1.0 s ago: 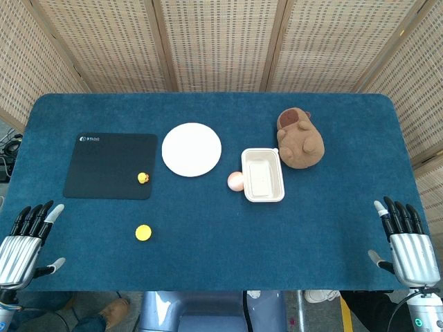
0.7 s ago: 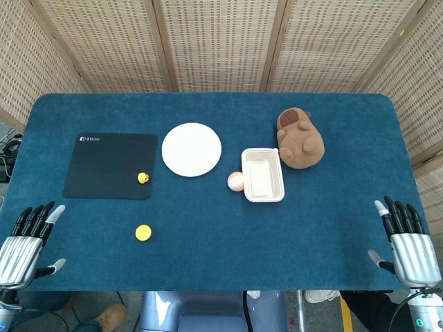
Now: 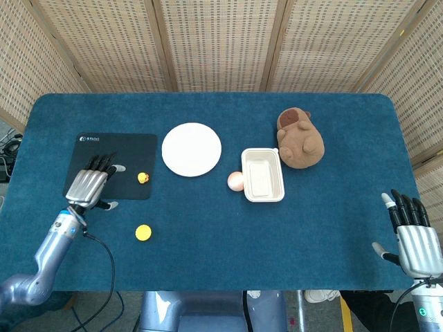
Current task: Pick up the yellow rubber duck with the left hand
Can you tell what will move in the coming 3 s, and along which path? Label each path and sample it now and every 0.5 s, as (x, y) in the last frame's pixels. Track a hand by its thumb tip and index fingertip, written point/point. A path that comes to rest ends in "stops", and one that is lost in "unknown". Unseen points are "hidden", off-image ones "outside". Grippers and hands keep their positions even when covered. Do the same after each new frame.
yellow rubber duck: (143, 178) (143, 178) (143, 178) (143, 177) (140, 181) (133, 217) (137, 230)
left robot hand: (116, 203)/(125, 169) (143, 185)/(149, 168) (141, 183)/(146, 169) (141, 182)/(145, 171) (138, 187)/(143, 175) (130, 224)/(137, 212) (134, 237)/(141, 225)
right robot hand: (374, 243)/(383, 194) (381, 242)/(395, 192) (383, 241)/(396, 192) (384, 242)/(396, 192) (382, 242)/(395, 193) (380, 243)/(392, 194) (379, 244)/(391, 194)

